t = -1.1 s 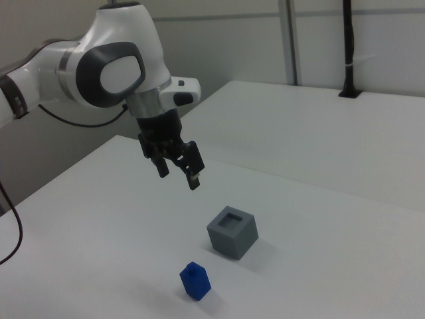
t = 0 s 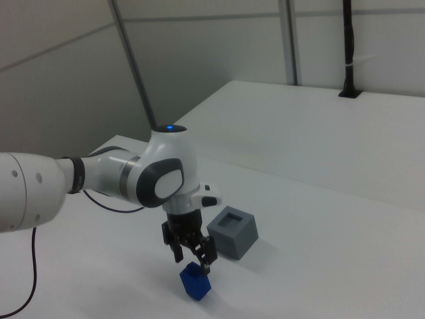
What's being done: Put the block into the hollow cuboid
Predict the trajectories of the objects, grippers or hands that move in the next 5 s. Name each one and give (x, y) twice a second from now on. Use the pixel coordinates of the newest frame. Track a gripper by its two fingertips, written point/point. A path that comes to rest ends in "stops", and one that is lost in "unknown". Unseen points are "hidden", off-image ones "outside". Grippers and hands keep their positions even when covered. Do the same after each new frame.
blue block: (195, 281) (207, 252) (219, 224) (231, 195) (229, 202) (227, 208) (224, 215) stops
gripper: (206, 274)/(182, 262) (201, 281)/(187, 274) (208, 225)/(192, 219) (235, 197)/(221, 191) (230, 204)/(216, 199) (231, 215)/(217, 209) (229, 217)/(215, 211) (233, 216)/(210, 207) (215, 193)/(188, 184) (173, 199)/(145, 188) (177, 197)/(149, 186)

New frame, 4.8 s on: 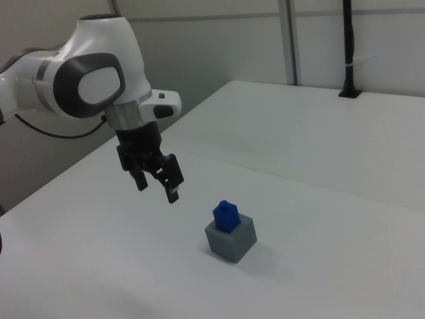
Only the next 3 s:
gripper: (174, 200)/(146, 189) (178, 197)/(150, 186) (179, 199)/(151, 188) (183, 199)/(155, 189) (186, 200)/(156, 191) (187, 201)/(158, 192) (190, 200)/(161, 191)

